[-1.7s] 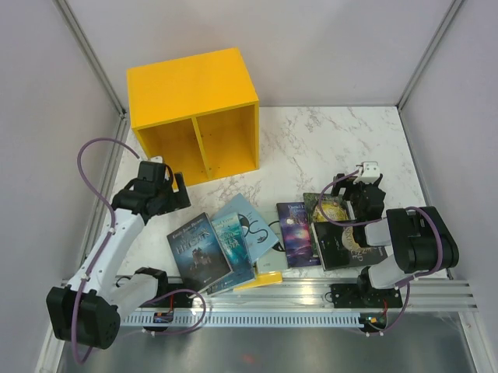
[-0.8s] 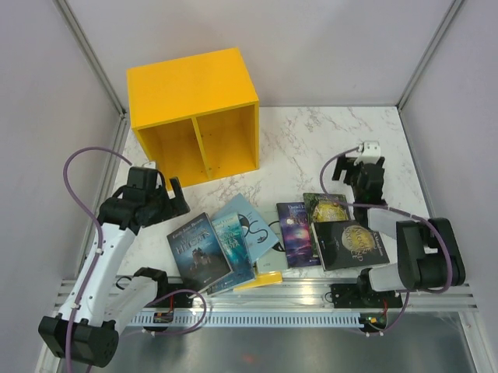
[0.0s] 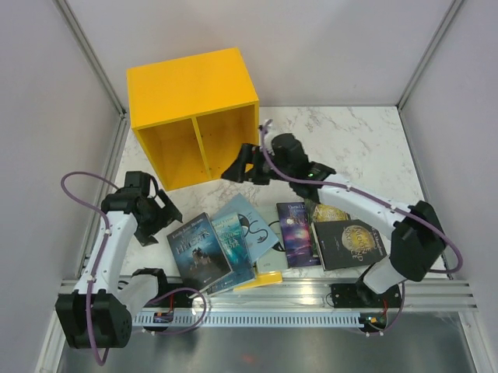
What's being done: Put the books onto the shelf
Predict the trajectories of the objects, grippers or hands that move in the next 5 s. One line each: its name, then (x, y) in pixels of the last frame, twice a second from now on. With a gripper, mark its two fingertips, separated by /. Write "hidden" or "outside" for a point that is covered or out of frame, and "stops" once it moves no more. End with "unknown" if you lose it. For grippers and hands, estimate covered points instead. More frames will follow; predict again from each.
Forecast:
dark Wuthering Heights book: (199, 253) (199, 253) (199, 253) (201, 254) (210, 244) (221, 206) (217, 199) (216, 199) (214, 197) (216, 198) (225, 203)
robot's left gripper: (158, 240)/(180, 222) (164, 247)/(184, 227) (164, 246)/(183, 226) (164, 246)/(183, 225) (163, 225)/(183, 206) (186, 214)/(203, 200) stops
robot's right gripper: (225, 175)/(243, 177) (199, 213)/(216, 211) (196, 219)/(211, 217) (196, 218)/(196, 218) (225, 211)/(225, 211) (250, 186)/(251, 187) (254, 184)/(258, 186) (244, 194)/(264, 203) (229, 181)/(247, 191) (229, 177)/(232, 179) (243, 182)/(246, 184)

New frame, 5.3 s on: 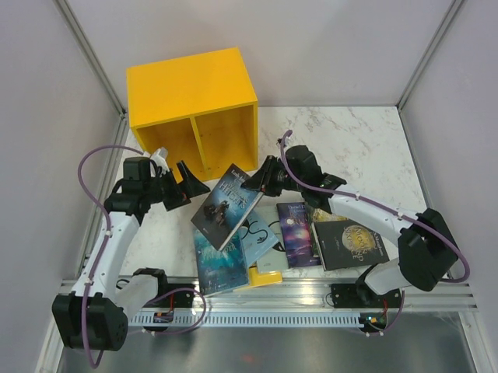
dark Wuthering Heights book: (227, 207) (219, 201) (226, 199) (228, 194) (232, 192) (231, 170) (214, 134) (168, 84) (162, 85) (162, 92) (162, 92)
robot's left gripper: (191, 200)/(208, 190) (206, 197)/(215, 194) (219, 200)/(222, 198) (218, 197)/(223, 192) (217, 193)/(219, 190) (219, 185)/(220, 183) (198, 127)/(200, 124) (153, 79)/(154, 75) (145, 82)/(146, 77) (134, 97)/(144, 76) (116, 115)/(132, 91)
robot's right gripper: (243, 185)/(246, 187) (238, 177)/(239, 179) (235, 167)/(236, 169) (238, 162)/(239, 164) (245, 159)/(245, 161) (245, 149)/(245, 151) (264, 120)/(263, 135) (272, 122)/(273, 136) (270, 124)/(272, 139) (269, 129)/(272, 143) (261, 154)/(275, 165)

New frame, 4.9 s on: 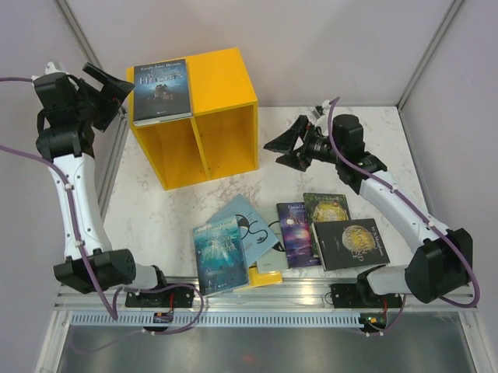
teal ocean-cover book: (221, 256) (221, 256) (221, 257) (224, 257) (232, 255) (233, 254) (231, 252) (229, 249) (236, 252) (243, 236) (243, 218)
light blue book with black swirl: (242, 231) (242, 231) (242, 232) (244, 232) (251, 232) stops
yellow book: (252, 254) (252, 254) (252, 254) (255, 254) (262, 252) (265, 252) stops
pale grey-green book: (268, 239) (268, 239) (268, 239) (271, 238) (279, 237) stops
purple galaxy-cover book: (299, 234) (299, 234) (299, 234) (302, 234) (310, 233) stops
dark green and gold book: (330, 225) (330, 225) (330, 225) (332, 224) (338, 223) stops
black book with gold moon: (350, 244) (350, 244) (351, 244) (354, 243) (361, 242) (364, 242) stops
robot's left gripper: (117, 109)/(132, 85) (157, 187)/(176, 169) (186, 243)/(207, 229) (199, 256)/(218, 242) (209, 254)/(224, 239) (227, 247)/(236, 232) (224, 244)/(232, 234) (226, 227)/(232, 219) (230, 232)/(235, 227) (228, 215)/(233, 212) (223, 210)/(227, 207)
robot's right gripper: (265, 147)/(276, 159) (241, 208)/(262, 209) (235, 238)/(256, 236) (224, 242)/(244, 243) (232, 240)/(254, 240) (236, 244)/(252, 245) (243, 244)/(250, 245) (239, 233)/(256, 237) (241, 232)/(258, 237) (249, 213)/(264, 219) (256, 209)/(270, 216)

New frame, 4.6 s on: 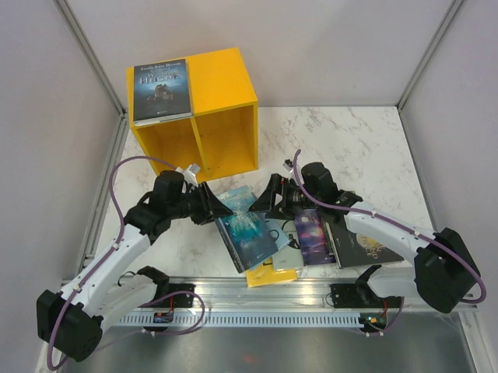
teal ocean-cover book: (244, 229) (243, 214) (242, 200) (238, 187) (223, 150) (195, 93) (178, 73) (176, 81) (192, 82) (178, 83) (163, 89)
robot's left gripper: (227, 215)/(232, 212) (220, 201)/(224, 198) (221, 189)/(222, 186) (216, 188)/(222, 176) (202, 182)/(210, 177) (170, 201)/(188, 189) (169, 206)/(188, 194) (170, 206)/(190, 194) stops
robot's right gripper: (250, 209)/(265, 215) (257, 212)/(271, 219) (254, 209)/(260, 215) (255, 206)/(256, 208) (243, 164)/(245, 167) (211, 101)/(213, 106) (187, 88)/(189, 94) (177, 76)/(188, 96) (204, 75)/(217, 93) (196, 87)/(200, 93) (175, 88)/(188, 104)

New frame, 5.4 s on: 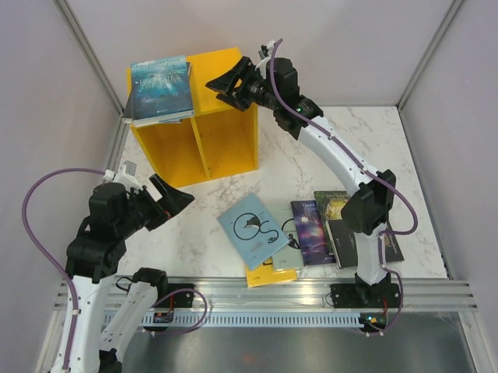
robot's left gripper: (173, 209)/(192, 196) (172, 209)/(192, 196) (172, 209)/(192, 197) (172, 209)/(192, 196) (173, 210)/(192, 197) (173, 211)/(192, 198) (173, 212)/(192, 199) (174, 213)/(193, 200) (174, 221)/(193, 207) (173, 210)/(193, 197) (183, 183)/(203, 173)
robot's right gripper: (208, 85)/(218, 95) (200, 104)/(200, 104) (186, 107)/(186, 107) (196, 106)/(196, 106) (204, 106)/(204, 106) (188, 112)/(188, 112) (180, 114)/(180, 114) (222, 85)/(222, 85) (199, 75)/(199, 75) (185, 60)/(199, 71) (263, 51)/(284, 63)

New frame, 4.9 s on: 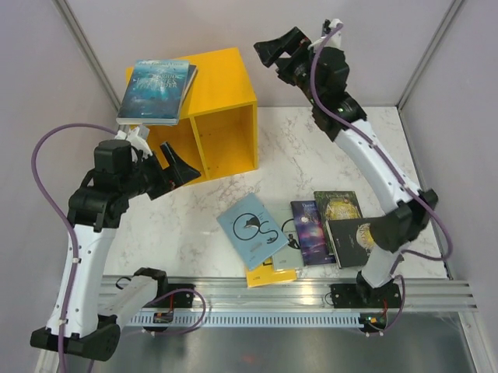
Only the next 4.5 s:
light blue book with black swirl: (253, 231) (252, 232) (252, 233) (251, 234) (246, 219) (241, 204) (236, 189) (230, 175) (209, 124) (176, 76)
robot's left gripper: (179, 184)/(199, 173) (212, 234)/(231, 223) (224, 248)/(240, 234) (234, 242)/(248, 228) (226, 236)/(239, 222) (211, 212)/(222, 198) (218, 188)/(219, 186) (221, 181)/(221, 180) (206, 131)/(206, 130) (157, 58)/(158, 57)
robot's right gripper: (257, 45)/(276, 58) (267, 171)/(286, 174) (266, 218)/(283, 222) (264, 237)/(270, 238) (260, 223)/(260, 223) (253, 207)/(253, 207) (251, 200)/(251, 200) (250, 194)/(250, 194) (238, 148)/(238, 148) (188, 83)/(188, 83)

